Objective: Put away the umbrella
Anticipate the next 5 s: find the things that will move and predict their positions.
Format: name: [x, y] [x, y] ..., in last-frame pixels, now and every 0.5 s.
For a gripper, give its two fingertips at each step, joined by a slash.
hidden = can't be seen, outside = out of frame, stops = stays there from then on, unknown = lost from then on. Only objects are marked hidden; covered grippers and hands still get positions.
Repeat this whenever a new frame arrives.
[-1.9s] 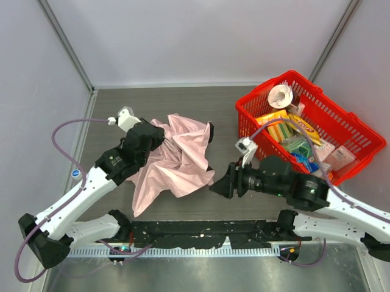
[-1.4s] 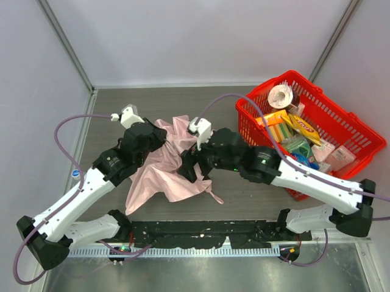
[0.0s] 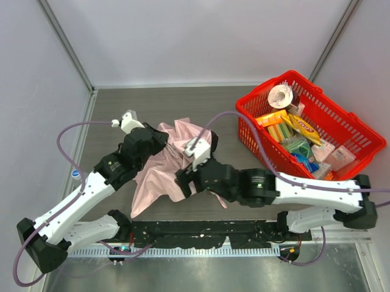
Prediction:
pink folding umbrella: [174, 163] [179, 161] [183, 158] [187, 154] [189, 154] [190, 153] [190, 152] [193, 157] stops
robot's left gripper: [165, 135]/[167, 134] [169, 133]/[171, 132] [171, 133]/[173, 132] [175, 129]/[176, 128] [179, 132]/[181, 130] [179, 131]/[180, 129] [176, 129]/[178, 127] [184, 131]/[186, 129] [192, 136]/[193, 135] [193, 137]/[194, 137] [195, 136]/[197, 136]
robot's right gripper: [176, 179]/[194, 163] [196, 178]/[212, 174] [200, 180]/[214, 179] [196, 171]/[204, 169] [178, 165]/[179, 162] [157, 189]/[153, 179] [188, 203]/[195, 189] [196, 166]/[213, 150] [191, 166]/[208, 148] [185, 166]/[201, 148] [191, 159]/[210, 144]

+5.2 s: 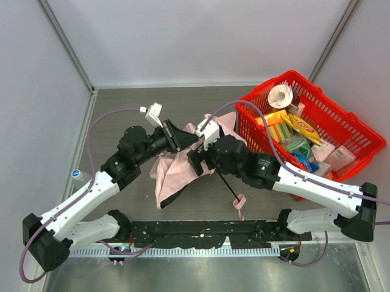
pink folding umbrella: [196, 158] [193, 158] [189, 163] [193, 161] [202, 152] [207, 150] [199, 125] [203, 84] [212, 89] [200, 133] [198, 142]
robot's left gripper: [198, 137]/[199, 136] [203, 137]/[204, 137] [198, 140]/[199, 141] [155, 139]/[169, 146] [163, 167]/[177, 167] [165, 164]/[165, 164] [134, 157]/[150, 155] [105, 158]/[122, 155] [101, 161]/[117, 159] [115, 167]/[128, 164] [137, 171]/[146, 167]
robot's right gripper: [190, 159]/[208, 142] [188, 158]/[198, 146] [185, 160]/[190, 152] [193, 159]/[199, 153] [198, 149]/[204, 143] [203, 162]/[208, 155] [189, 137]/[195, 130] [179, 89]/[185, 83] [191, 103]/[193, 98] [186, 156]/[186, 150] [180, 166]/[182, 159]

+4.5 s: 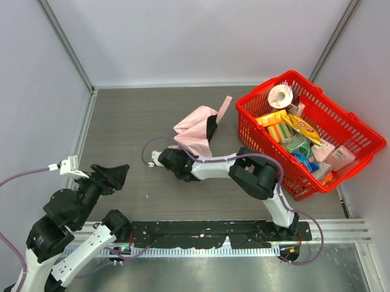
pink folding umbrella: [200, 133] [198, 142] [196, 151] [195, 155] [195, 155] [195, 155] [197, 156] [200, 158] [203, 157] [202, 157] [199, 156]
robot's left gripper: [115, 167]/[128, 164] [138, 171]/[146, 167] [155, 180]/[165, 168] [164, 175]/[174, 158] [167, 168]/[173, 151] [176, 163]/[180, 151] [178, 160]/[179, 156] [180, 164]/[182, 160] [179, 167]/[181, 162] [176, 169]/[179, 164] [170, 171]/[178, 155]
robot's right gripper: [186, 156]/[187, 150] [180, 166]/[182, 160] [177, 171]/[178, 167] [178, 173]/[179, 169] [178, 173]/[179, 169] [178, 173]/[179, 169] [178, 173]/[180, 169] [186, 174]/[195, 163] [183, 180]/[191, 163] [188, 174]/[191, 169] [183, 169]/[186, 164]

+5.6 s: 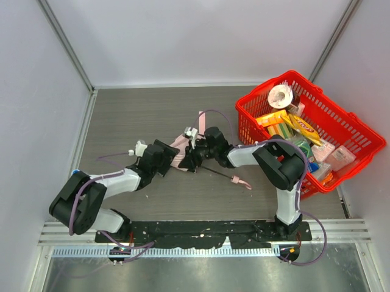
robot's left gripper: [170, 165]/[178, 151] [173, 160]/[175, 156] [175, 166]/[178, 161] [177, 169]/[180, 164] [172, 172]/[181, 156] [166, 172]/[175, 156] [170, 162]/[175, 153] [174, 158]/[177, 154] [175, 161]/[178, 156] [175, 163]/[178, 158] [169, 171]/[178, 155]
robot's right gripper: [179, 168]/[181, 164] [180, 169]/[182, 165] [185, 177]/[195, 163] [180, 177]/[187, 162] [182, 172]/[185, 167] [178, 168]/[180, 164] [179, 167]/[180, 164] [177, 167]/[184, 160] [183, 174]/[192, 159] [181, 168]/[186, 161] [181, 167]/[184, 163]

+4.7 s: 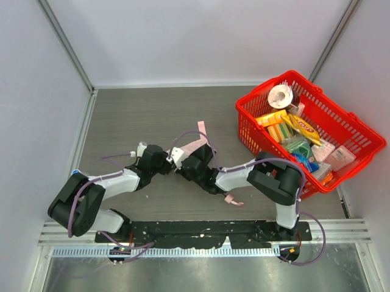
robot's left gripper: [175, 164]/[178, 158] [168, 170]/[178, 155] [172, 164]/[177, 156] [177, 157]/[177, 156] [178, 158]/[178, 158] [177, 159]/[177, 159] [172, 162]/[176, 154] [173, 160]/[183, 144] [173, 159]/[183, 147] [176, 159]/[179, 156] [176, 160]/[179, 156]
robot's right gripper: [182, 167]/[185, 164] [179, 168]/[182, 165] [179, 168]/[180, 166] [178, 165]/[186, 160] [184, 169]/[197, 157] [180, 172]/[191, 159] [182, 165]/[187, 160] [181, 163]/[185, 159] [182, 163]/[186, 158] [181, 164]/[187, 159] [184, 172]/[193, 158]

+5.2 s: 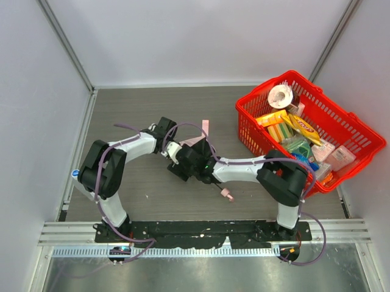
pink folding umbrella: [196, 155] [195, 155] [192, 158] [191, 159] [191, 160] [190, 161] [190, 162] stops
robot's left gripper: [176, 160]/[179, 156] [176, 159]/[179, 155] [166, 169]/[179, 154] [166, 166]/[179, 153] [170, 161]/[176, 154] [173, 161]/[179, 154] [172, 164]/[178, 157] [171, 166]/[177, 159] stops
robot's right gripper: [182, 170]/[191, 157] [184, 164]/[188, 159] [179, 166]/[182, 163] [179, 169]/[181, 167] [179, 168]/[180, 167] [183, 161]/[194, 154] [173, 174]/[183, 160] [178, 166]/[182, 161] [174, 169]/[183, 160] [179, 169]/[188, 160] [175, 169]/[186, 159]

